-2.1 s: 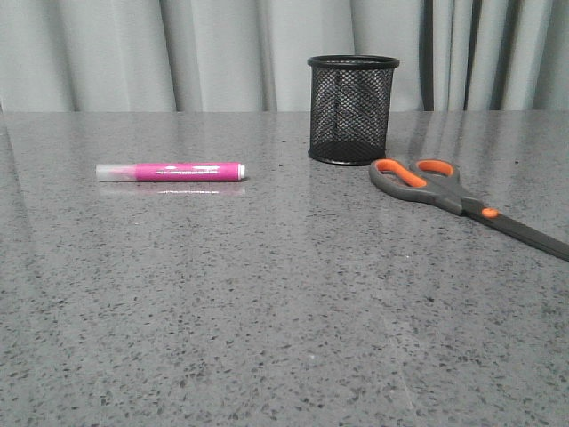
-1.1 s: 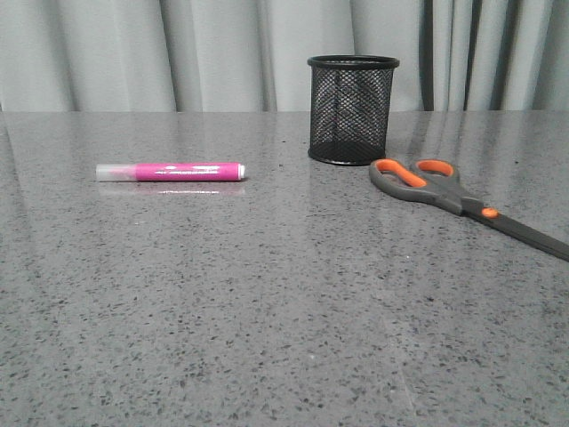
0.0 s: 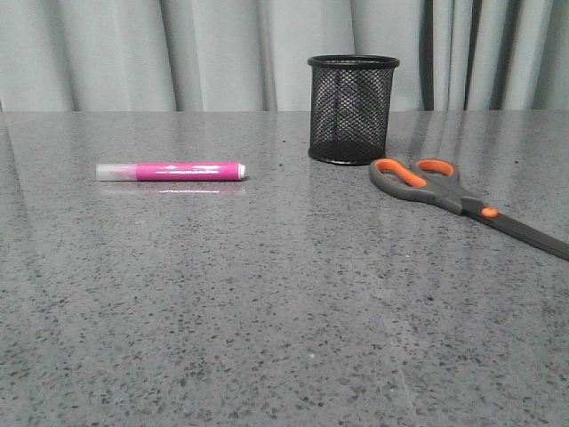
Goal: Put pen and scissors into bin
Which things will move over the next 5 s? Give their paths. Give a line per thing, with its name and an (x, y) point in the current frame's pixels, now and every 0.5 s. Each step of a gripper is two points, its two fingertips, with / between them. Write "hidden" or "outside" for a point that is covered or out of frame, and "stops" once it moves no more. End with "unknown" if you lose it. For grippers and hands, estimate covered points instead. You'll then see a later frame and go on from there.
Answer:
pink pen: (171, 172) (171, 172) (171, 172) (171, 172) (171, 172) (168, 173) (232, 2) (328, 37) (354, 93) stops
robot's left gripper: outside outside outside (162, 98)/(162, 116) (197, 169)/(195, 186) (200, 178)/(199, 182) outside outside (395, 27)/(424, 26) outside outside

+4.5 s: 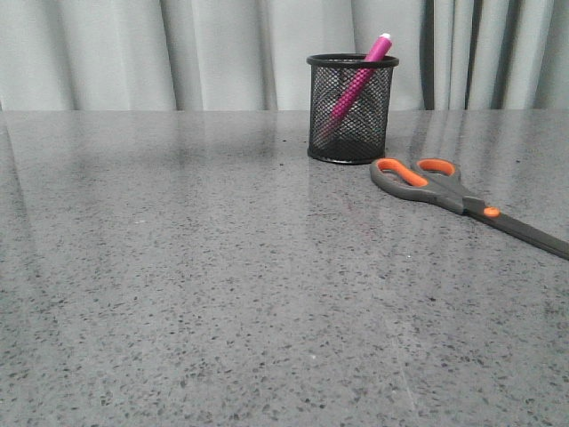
grey and orange scissors: (465, 202) (465, 202) (465, 202) (465, 202) (465, 201) (464, 200) (463, 199) (466, 180) (473, 11) (380, 7) (359, 28)
robot's right gripper: outside outside (553, 85)/outside (457, 166)/(498, 158) (448, 190)/(486, 175) (448, 208)/(485, 192) (450, 210)/(480, 196) (459, 184)/(476, 178) outside outside (350, 1)/outside

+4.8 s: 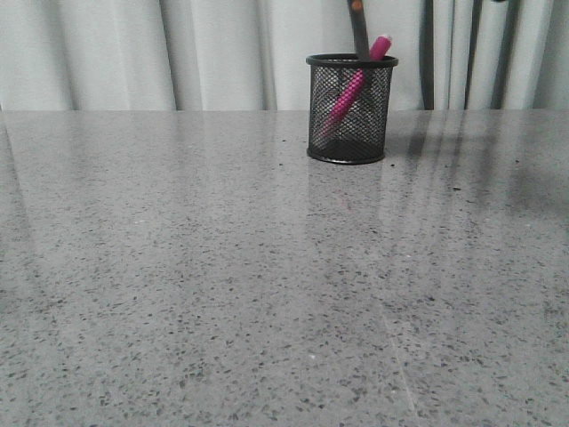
grey and orange scissors: (357, 14) (362, 48) (355, 55) (348, 62) (344, 66) stops
robot's right gripper: outside (354, 28)/(372, 26) (348, 19)/(381, 17) outside outside stops

